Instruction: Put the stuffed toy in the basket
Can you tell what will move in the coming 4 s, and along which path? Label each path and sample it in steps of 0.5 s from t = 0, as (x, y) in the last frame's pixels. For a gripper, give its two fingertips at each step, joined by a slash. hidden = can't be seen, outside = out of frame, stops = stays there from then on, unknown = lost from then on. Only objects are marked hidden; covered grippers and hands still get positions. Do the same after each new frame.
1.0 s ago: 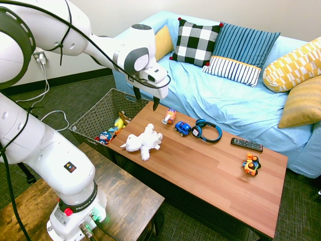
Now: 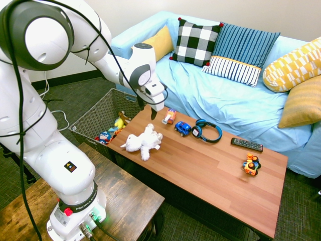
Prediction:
white stuffed unicorn: (143, 142) (143, 142) (144, 143) (144, 143) (145, 141) (139, 131) (125, 109) (116, 103) (110, 107)
gripper: (153, 119)/(143, 110) (148, 130)/(141, 120) (145, 141)/(139, 132) (146, 144)/(140, 135) (145, 144)/(140, 137) (144, 135)/(140, 133) (129, 105)/(127, 104) (118, 99)/(116, 98) (108, 105)/(106, 104)

